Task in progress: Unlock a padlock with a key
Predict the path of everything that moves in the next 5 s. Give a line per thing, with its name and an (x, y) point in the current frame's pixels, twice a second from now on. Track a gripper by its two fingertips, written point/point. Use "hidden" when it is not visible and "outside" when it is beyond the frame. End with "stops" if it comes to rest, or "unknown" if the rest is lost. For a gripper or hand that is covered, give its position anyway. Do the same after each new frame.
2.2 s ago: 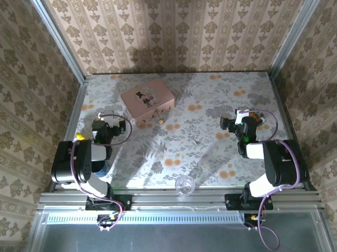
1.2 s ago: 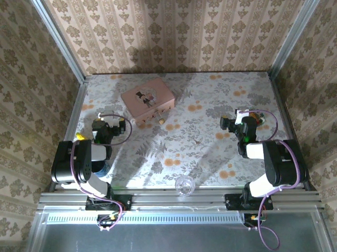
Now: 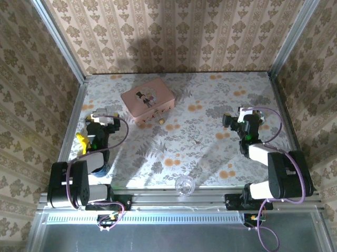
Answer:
small silver keys: (197, 142) (197, 142) (197, 142) hidden hidden hidden hidden hidden hidden hidden (185, 130)
robot's left gripper: (93, 115)/(113, 112) (93, 114)/(112, 109) (117, 115)/(136, 113) (119, 117)/(137, 114) (118, 118)/(136, 113) (121, 119)/(139, 115) (122, 117)/(140, 113) (124, 115)/(141, 110) (132, 117)/(147, 113) (137, 119)/(150, 115) (156, 125)/(165, 122)
robot's right gripper: (228, 113)/(247, 114) (233, 110)/(253, 113) (218, 127)/(234, 128) (199, 134)/(212, 133) (195, 139)/(204, 138) (197, 141)/(202, 140) (197, 142)/(199, 141) (198, 141)/(198, 141) (194, 138)/(194, 138) (191, 134)/(191, 134) (186, 128)/(186, 128)

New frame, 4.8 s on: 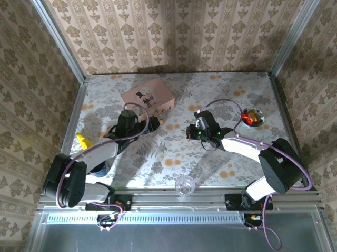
small silver keys: (186, 131) (183, 129) (182, 128) (182, 128) (181, 128) (181, 127) (180, 127) (180, 127) (179, 127) (170, 126) (170, 128)
robot's left gripper: (147, 122)/(158, 119) (163, 124)/(171, 120) (167, 122)/(174, 118) (169, 122)/(175, 119) (175, 122)/(181, 121) (175, 126)/(180, 125) (176, 126)/(180, 125) (177, 123)/(180, 122) (179, 122)/(179, 122) (169, 119)/(169, 119) (168, 121)/(168, 121)
robot's right gripper: (187, 129)/(187, 129) (185, 127)/(185, 127) (185, 126)/(185, 126) (184, 126)/(184, 126) (184, 127)/(184, 127) (183, 125)/(183, 125) (182, 125)/(182, 125) (182, 125)/(182, 125) (181, 125)/(181, 125) (179, 121)/(185, 120) (194, 128)/(202, 125)

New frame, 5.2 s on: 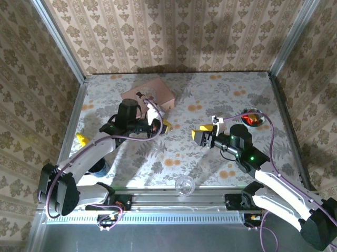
small silver keys: (172, 129) (173, 132) (174, 133) (173, 132) (173, 131) (177, 130) (187, 130) (191, 130) stops
robot's left gripper: (170, 124)/(170, 124) (173, 130)/(173, 130) (174, 132)/(174, 132) (175, 129)/(175, 130) (175, 126)/(175, 129) (156, 102)/(168, 109) (150, 113)/(167, 113) (153, 116)/(170, 113) (148, 117)/(165, 114) stops
robot's right gripper: (193, 130)/(200, 126) (183, 134)/(188, 129) (174, 134)/(176, 131) (171, 135)/(172, 134) (173, 133)/(173, 133) (178, 131)/(178, 131) (187, 131)/(187, 131) (192, 132)/(192, 132) stops

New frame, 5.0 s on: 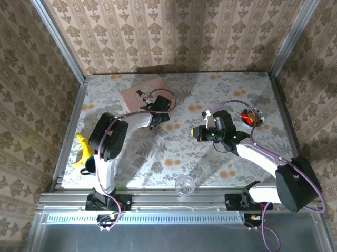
pink case: (148, 100) (148, 100) (148, 100) (152, 105) (158, 108) (162, 109) stops
brass padlock: hidden hidden hidden (161, 131) (169, 132) (175, 133) (176, 132) stops
small silver keys: (192, 129) (191, 129) (191, 129) (192, 138) (192, 143) (188, 144) (182, 141) (181, 138) (179, 137) stops
robot's left gripper: (150, 116)/(164, 112) (152, 116)/(161, 113) (157, 114)/(160, 113) (160, 122)/(164, 121) (170, 128)/(174, 126) (175, 125)/(179, 123) stops
robot's right gripper: (192, 130)/(192, 130) (191, 130)/(191, 130) (191, 130)/(191, 130) (193, 138)/(193, 138) (194, 144)/(194, 144) (188, 147)/(188, 147) (182, 143)/(182, 143) (180, 140)/(180, 140) (179, 139)/(179, 139) stops

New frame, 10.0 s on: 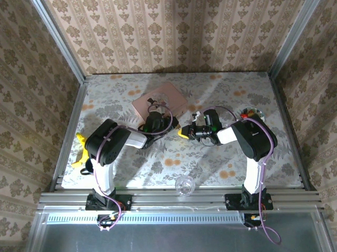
brass padlock: (177, 127) (175, 124) (175, 124) (175, 126) hidden hidden (174, 117) stops
small silver keys: (179, 130) (177, 127) (177, 127) (178, 128) (179, 126) (180, 123) stops
robot's right gripper: (178, 131)/(178, 131) (177, 128)/(177, 128) (175, 128)/(175, 128) (178, 128)/(179, 129) (179, 128)/(179, 128) (180, 123)/(180, 123) (181, 120)/(181, 120) (181, 119)/(182, 121) (184, 122)/(185, 124) (182, 122)/(183, 124) (181, 123)/(182, 124)

